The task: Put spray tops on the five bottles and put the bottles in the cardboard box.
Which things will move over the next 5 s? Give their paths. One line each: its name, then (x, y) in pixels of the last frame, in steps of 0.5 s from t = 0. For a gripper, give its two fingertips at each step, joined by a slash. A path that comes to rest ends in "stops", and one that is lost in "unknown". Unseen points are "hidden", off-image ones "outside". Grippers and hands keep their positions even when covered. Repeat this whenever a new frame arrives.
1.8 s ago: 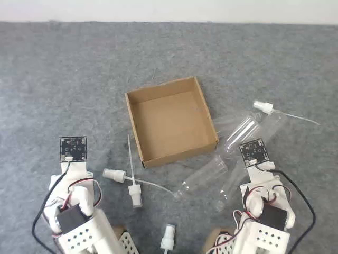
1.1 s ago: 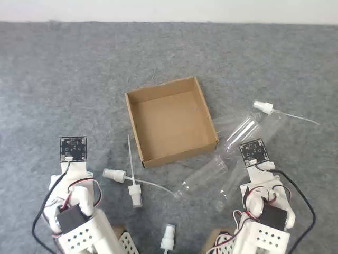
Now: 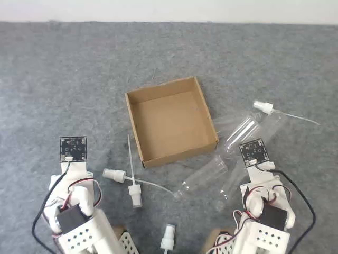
white spray top with tube: (168, 240) (168, 240) (168, 240) (168, 240) (168, 240) (168, 240) (163, 244) hidden hidden hidden (89, 145)
right gripper: (251, 184)/(258, 182) (251, 184)/(258, 182) (255, 180)/(261, 178) (258, 176)/(264, 175) (259, 175)/(265, 174) (264, 173)/(270, 171) (270, 167)/(276, 165) stops

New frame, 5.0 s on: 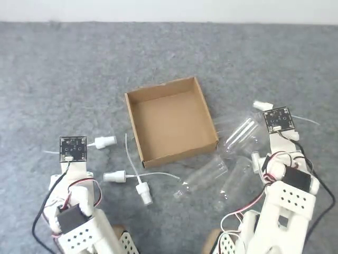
cardboard box: (171, 122) (171, 122) (171, 122) (171, 122) (173, 120) (184, 111) (191, 105) stops
white spray top with tube: (278, 112) (278, 112) (278, 112) (278, 112) (279, 111) (280, 107) stops
clear plastic bottle: (235, 122) (235, 122) (235, 122) (235, 122) (237, 121) (246, 117) (252, 115) stops
left gripper: (79, 183)/(86, 183) (79, 183)/(86, 183) (79, 183)/(86, 183) (79, 183)/(86, 183) (79, 183)/(86, 183) (79, 183)/(86, 183) (79, 182)/(86, 182) (80, 181)/(86, 182) (84, 173)/(90, 175) (94, 164)/(99, 169) (118, 162)/(121, 169)
right gripper: (270, 165)/(277, 164) (274, 142)/(282, 140) (233, 126)/(242, 122) (197, 112)/(208, 107) (203, 107)/(212, 104) (216, 103)/(224, 102) (224, 102)/(233, 101) (224, 105)/(236, 102) (239, 119)/(251, 116) (254, 140)/(265, 136) (252, 171)/(260, 166)

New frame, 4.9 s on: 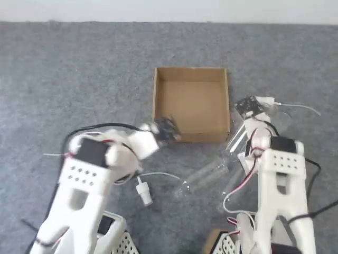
white spray top with tube: (89, 147) (89, 147) (89, 147) (89, 147) (89, 147) (91, 147) (91, 147) (92, 147) (93, 146) (104, 136) (118, 124)
clear plastic bottle: (203, 176) (203, 176) (203, 176) (195, 175) (182, 174) stops
clear plastic bottle: (235, 184) (235, 187) (236, 189) (228, 192) (214, 194) stops
left gripper: (120, 165)/(123, 171) (109, 154)/(113, 161) (98, 144)/(103, 151) (96, 135)/(103, 144) (101, 126)/(110, 138) (104, 134)/(112, 147) (106, 136)/(114, 148) (107, 135)/(114, 145) (107, 133)/(113, 143) (111, 120)/(119, 127) (118, 104)/(129, 108)
right gripper: (252, 169)/(260, 165) (252, 176)/(259, 171) (251, 182)/(258, 178) (250, 187)/(257, 183) (248, 190)/(256, 188) (254, 180)/(261, 178) (255, 181)/(262, 179) (253, 185)/(260, 183) stops

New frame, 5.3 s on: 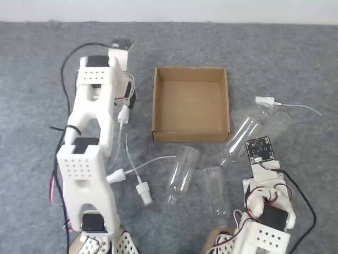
white spray top with tube: (131, 170) (131, 170) (131, 170) (131, 170) (128, 167) (112, 150) (84, 128) (79, 109) (92, 104) (94, 104) (84, 108)
left gripper: (119, 104)/(132, 107) (96, 106)/(107, 112) (101, 156)/(109, 167) (106, 172)/(113, 185) (106, 172)/(112, 185) (92, 159)/(98, 170) (71, 144)/(79, 150) (78, 126)/(89, 124) (88, 113)/(99, 114) (83, 97)/(91, 104) (77, 104)/(84, 108)

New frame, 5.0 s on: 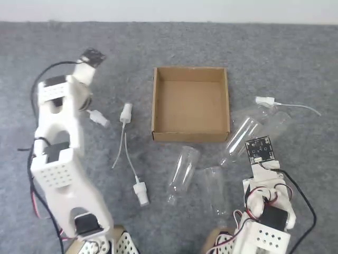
white spray top with tube: (123, 128) (123, 128) (123, 128) (123, 128) (123, 128) (125, 128) (132, 131) (138, 132) (141, 132) stops
white spray top with tube: (84, 108) (86, 128) (86, 128) (86, 128) (95, 124) (111, 121) (124, 126) stops
white spray top with tube: (136, 178) (136, 178) (136, 178) (136, 178) (136, 178) (136, 178) (136, 178) (136, 178) (136, 178) (136, 178) (130, 180)
left gripper: (77, 104)/(84, 108) (68, 134)/(76, 139) (64, 120)/(75, 125) (81, 109)/(92, 114) (96, 104)/(107, 107) (108, 104)/(119, 105) (119, 109)/(131, 111) (118, 114)/(129, 119) (124, 142)/(133, 152) (134, 168)/(140, 180) (125, 169)/(130, 178)

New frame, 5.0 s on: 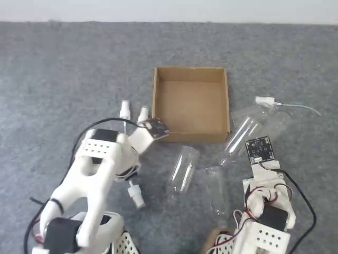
white spray top with tube: (130, 180) (128, 182) (128, 182) (128, 183) (127, 185) (125, 183) (120, 167) (115, 150) (113, 140) stops
left gripper: (125, 169)/(130, 178) (114, 179)/(120, 188) (125, 183)/(128, 194) (131, 185)/(133, 198) (133, 187)/(135, 199) (133, 183)/(136, 194) (125, 161)/(131, 167) (118, 139)/(127, 140) (109, 130)/(121, 128) (100, 140)/(112, 138) (91, 150)/(104, 147)
right gripper: (253, 184)/(260, 182) (253, 184)/(260, 182) (253, 184)/(260, 182) (253, 184)/(260, 182) (253, 184)/(260, 182) (253, 184)/(260, 182) (253, 184)/(260, 182) (253, 184)/(260, 182) (255, 182)/(262, 180) (260, 176)/(266, 175) (264, 171)/(270, 169)

